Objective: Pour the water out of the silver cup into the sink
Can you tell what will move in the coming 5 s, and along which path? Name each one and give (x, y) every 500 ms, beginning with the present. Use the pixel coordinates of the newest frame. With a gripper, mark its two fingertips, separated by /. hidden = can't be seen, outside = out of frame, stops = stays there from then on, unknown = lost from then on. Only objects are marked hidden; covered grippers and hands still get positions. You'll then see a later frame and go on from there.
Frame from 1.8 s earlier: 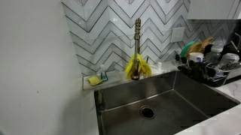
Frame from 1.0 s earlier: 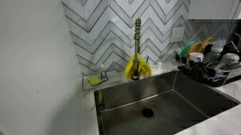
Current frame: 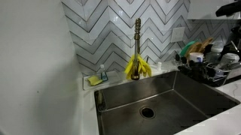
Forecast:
silver cup: hidden hidden hidden hidden (237, 39) (239, 23) hidden hidden hidden hidden hidden
gripper: outside outside outside outside outside (238, 20)/(237, 20) (237, 13)/(236, 13) (237, 8)/(236, 9) (236, 5)/(235, 6) stops

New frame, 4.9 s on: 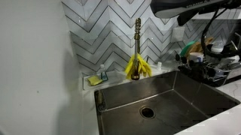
silver cup: hidden (233, 24) (229, 32) (225, 42) (227, 48) (235, 57) hidden hidden hidden hidden hidden
gripper: (235, 4)/(234, 4) (227, 16)/(226, 17) (217, 30)/(216, 30) (220, 41)/(219, 41) (219, 42)/(218, 42) (227, 56)/(226, 56) (239, 73)/(239, 72) (239, 73)/(239, 73) outside outside outside

